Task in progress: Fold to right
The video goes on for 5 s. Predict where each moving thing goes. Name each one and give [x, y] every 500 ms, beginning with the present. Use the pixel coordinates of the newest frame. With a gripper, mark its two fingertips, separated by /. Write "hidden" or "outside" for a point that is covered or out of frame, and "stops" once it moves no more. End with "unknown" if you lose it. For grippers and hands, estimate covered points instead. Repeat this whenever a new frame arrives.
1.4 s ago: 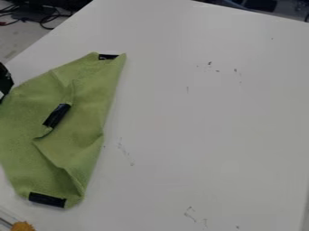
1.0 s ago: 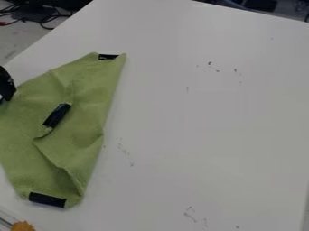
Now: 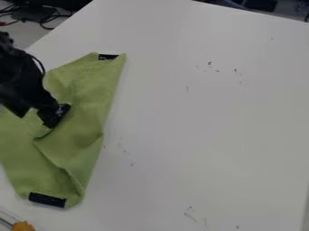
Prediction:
green cloth with black tape: [59, 125] [59, 125] [59, 125] [59, 125] [59, 121] [59, 120] [59, 120] [59, 119] [58, 117] stops
black robot gripper: [22, 117]/[51, 127] [32, 115]/[57, 122] [42, 112]/[64, 118] [49, 115]/[63, 117] [41, 110]/[63, 115] [39, 108]/[66, 115] [41, 109]/[69, 117] [49, 110]/[67, 115] [57, 112]/[65, 113] [51, 109]/[66, 113] [45, 106]/[66, 112]

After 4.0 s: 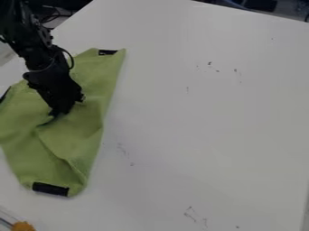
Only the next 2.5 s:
green cloth with black tape: [58, 117] [58, 116] [57, 116] [57, 115] [56, 115] [69, 118]
black robot gripper: [57, 112]/[65, 113] [51, 109]/[66, 113] [45, 106]/[66, 112] [53, 109]/[64, 112] [56, 104]/[63, 104] [74, 100]/[80, 99]

